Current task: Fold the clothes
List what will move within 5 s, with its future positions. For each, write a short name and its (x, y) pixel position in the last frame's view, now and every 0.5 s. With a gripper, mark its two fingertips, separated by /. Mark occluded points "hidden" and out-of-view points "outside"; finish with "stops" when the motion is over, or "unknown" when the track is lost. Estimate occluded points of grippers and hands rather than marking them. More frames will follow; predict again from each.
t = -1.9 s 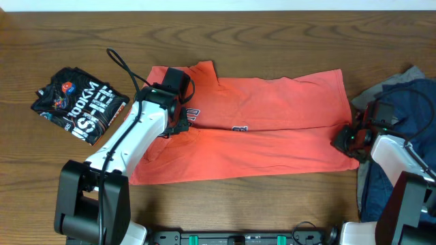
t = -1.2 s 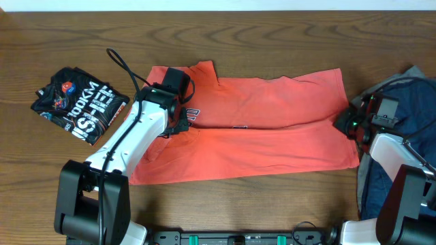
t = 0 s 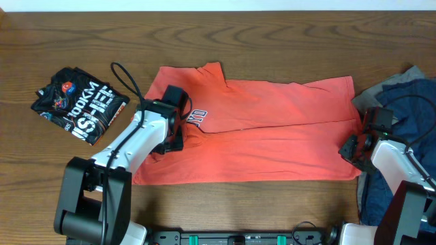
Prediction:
red t-shirt: (243, 130) (243, 130) (240, 133) (239, 134) (238, 135) (238, 136) (238, 136) (239, 137) (239, 137) (240, 138) (240, 145)
robot's left gripper: (152, 148)/(170, 146) (143, 157)/(161, 152) (137, 166)/(154, 158) (129, 113)/(161, 104) (142, 69)/(171, 67) (163, 77)/(170, 77) (169, 87)/(170, 87) (168, 92)/(169, 92) (168, 93)/(169, 93) (165, 101)/(166, 101) (152, 116)/(153, 115)
robot's right gripper: (352, 157)/(357, 160) (352, 156)/(357, 160) (351, 162)/(356, 165) (348, 130)/(362, 138) (341, 133)/(355, 140) (341, 133)/(355, 140) (342, 109)/(356, 116) (336, 80)/(351, 85) (340, 82)/(349, 85) (347, 88)/(347, 88) (356, 115)/(356, 115)

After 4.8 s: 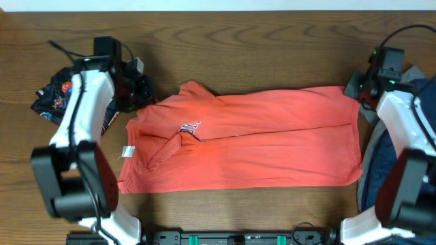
red t-shirt: (241, 140) (239, 153) (238, 158) stops
robot's left gripper: (153, 103)/(154, 102) (148, 135)/(148, 134) (146, 149)/(146, 149) (141, 160)/(147, 157) (148, 143)/(156, 140) (171, 124)/(190, 121) (181, 141)/(182, 141) (172, 151)/(173, 151) (204, 154)/(205, 154) (204, 162)/(221, 165) (169, 158)/(187, 156)
robot's right gripper: (357, 90)/(357, 90) (360, 135)/(360, 135) (366, 143)/(366, 143) (370, 148)/(376, 150) (357, 142)/(363, 145) (334, 142)/(342, 145) (335, 143)/(343, 146) (339, 144)/(347, 146) (339, 144)/(347, 147) (336, 144)/(351, 148) (337, 146)/(359, 152)

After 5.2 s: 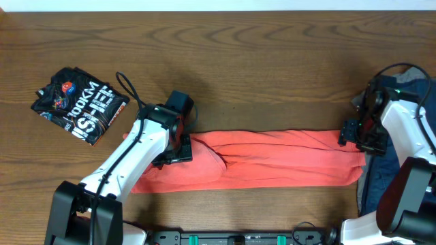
red t-shirt: (240, 161) (240, 161) (239, 156) (238, 145) (232, 140) (232, 140) (232, 140) (235, 140) (239, 137) (224, 137) (222, 137)
robot's left gripper: (166, 161)/(184, 158) (167, 160)/(186, 157) (168, 165)/(186, 161) (160, 142)/(176, 136) (151, 143)/(177, 136) (141, 141)/(173, 135) (141, 142)/(172, 136) (141, 149)/(172, 141) stops
robot's right gripper: (342, 144)/(366, 152) (336, 148)/(361, 155) (334, 150)/(357, 157) (334, 133)/(355, 141) (324, 132)/(347, 139) (330, 145)/(354, 154) (334, 150)/(338, 151) (355, 140)/(355, 140) (326, 128)/(326, 128) (282, 124)/(282, 124) (269, 128)/(269, 128)

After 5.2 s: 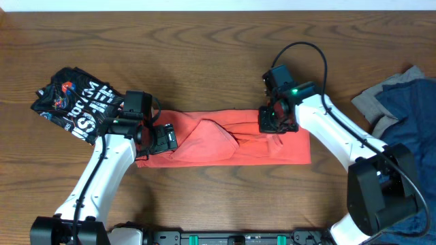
red t-shirt: (221, 137) (221, 137) (221, 137) (221, 137) (221, 137) (220, 138) (217, 138) (214, 138) (195, 135) (222, 135) (228, 135)
robot's left gripper: (141, 149)/(172, 141) (141, 149)/(172, 141) (138, 149)/(169, 141) (145, 144)/(174, 139) (145, 139)/(174, 136) (139, 134)/(168, 133) (156, 137)/(162, 136) (141, 136)/(144, 136) (137, 122)/(139, 122) (212, 115)/(215, 115) (238, 113)/(241, 113)
robot's right gripper: (267, 128)/(267, 128) (252, 129)/(265, 129) (247, 129)/(265, 128) (274, 127)/(293, 129) (278, 130)/(299, 131) (278, 131)/(299, 133) (279, 133)/(300, 134) (295, 131)/(317, 134) (324, 132)/(347, 139) stops

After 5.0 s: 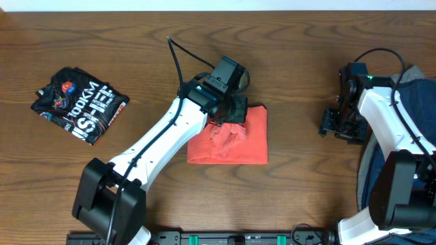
red t-shirt: (228, 135) (228, 134) (228, 134) (228, 135) (231, 138) (245, 143) (245, 144) (245, 144) (244, 143) (244, 142) (245, 140)
robot's left gripper: (238, 113)/(241, 113) (250, 112)/(266, 115) (193, 89)/(208, 87) (196, 115)/(212, 111) (193, 129)/(210, 126) (184, 148)/(202, 145) (194, 117)/(216, 116) (200, 126)/(223, 126) (201, 120)/(226, 121) (208, 114)/(234, 118) (203, 143)/(226, 145)
robot's right gripper: (324, 135)/(347, 141) (322, 134)/(346, 141) (256, 127)/(271, 123) (226, 146)/(243, 137) (256, 148)/(256, 148) (284, 130)/(292, 130) (267, 115)/(278, 113) (246, 139)/(253, 135) (286, 117)/(295, 117) (271, 138)/(280, 137) (273, 123)/(284, 122)

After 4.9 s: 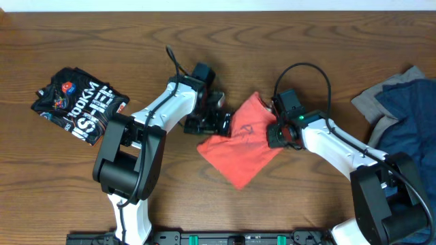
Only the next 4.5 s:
red t-shirt: (243, 141) (251, 137) (252, 138) (251, 135) (208, 106) (114, 84) (85, 99) (82, 98) (79, 98) (78, 97)
robot's left gripper: (204, 137)/(229, 139) (205, 125)/(232, 128) (222, 112)/(245, 119) (246, 130)/(249, 131) (195, 89)/(196, 89) (88, 69)/(89, 68) (44, 90)/(72, 70) (108, 77)/(136, 64) (140, 146)/(173, 140) (130, 138)/(167, 137)
robot's right gripper: (271, 135)/(282, 134) (275, 113)/(292, 110) (286, 120)/(309, 116) (291, 127)/(315, 123) (293, 127)/(317, 124) (294, 129)/(317, 126) (294, 130)/(318, 127) (274, 108)/(306, 104) (297, 128)/(330, 132) (328, 131)/(367, 139)

